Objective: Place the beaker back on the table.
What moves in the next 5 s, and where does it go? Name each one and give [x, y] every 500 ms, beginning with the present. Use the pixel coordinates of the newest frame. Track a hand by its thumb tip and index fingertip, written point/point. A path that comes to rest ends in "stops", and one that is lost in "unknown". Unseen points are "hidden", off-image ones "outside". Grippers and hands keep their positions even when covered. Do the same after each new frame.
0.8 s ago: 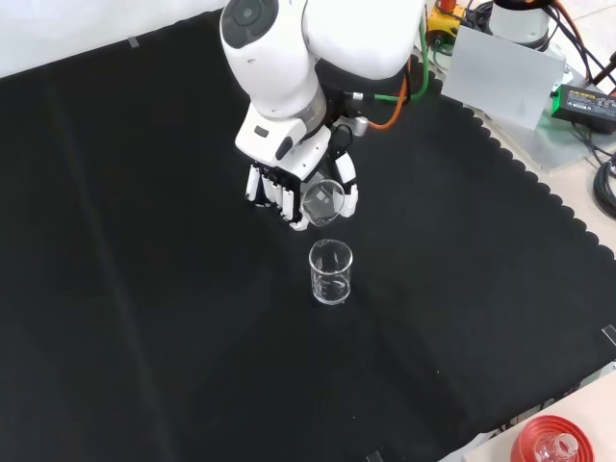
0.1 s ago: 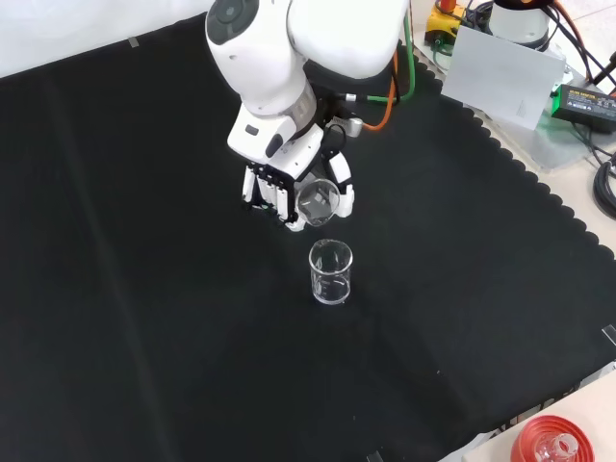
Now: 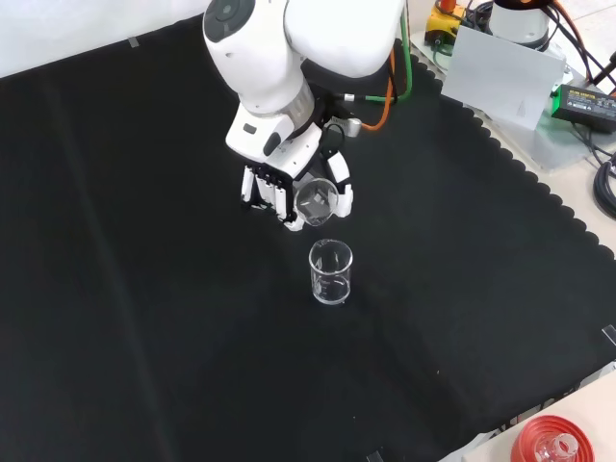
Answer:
clear glass beaker: [315, 201] [305, 196] [295, 195] [290, 197] [285, 198] [282, 201] [283, 208] [282, 213] [279, 215] stops
white and black robot hand: [342, 213]/[298, 227] [333, 210]/[290, 224] [323, 210]/[280, 224] [319, 211]/[277, 226] [315, 213]/[273, 227] [313, 216]/[271, 230] [313, 223]/[273, 236] [311, 227]/[272, 240] [308, 229]/[269, 242] stops

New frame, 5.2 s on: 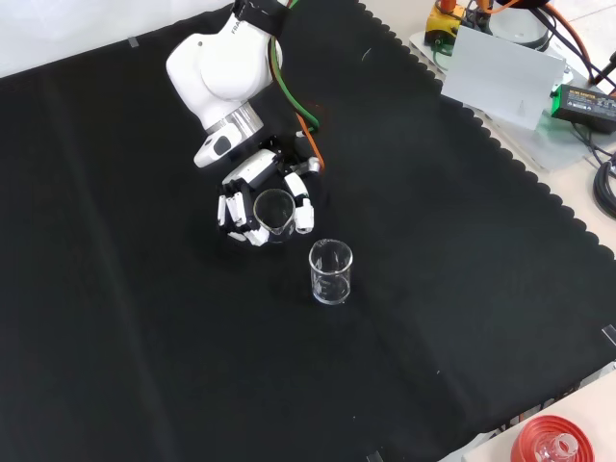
clear glass beaker: [275, 217] [276, 218] [275, 222] [275, 224] [274, 225] [274, 227] [275, 233] [273, 232] [268, 229] stops
white and black robot hand: [303, 229]/[264, 242] [304, 232]/[264, 243] [303, 235]/[264, 246] [303, 238]/[263, 248] [302, 239]/[263, 249] [303, 240]/[262, 251] [301, 244]/[263, 257] [299, 238]/[254, 252] [294, 231]/[245, 246] [293, 224]/[241, 239] [291, 206]/[238, 220]

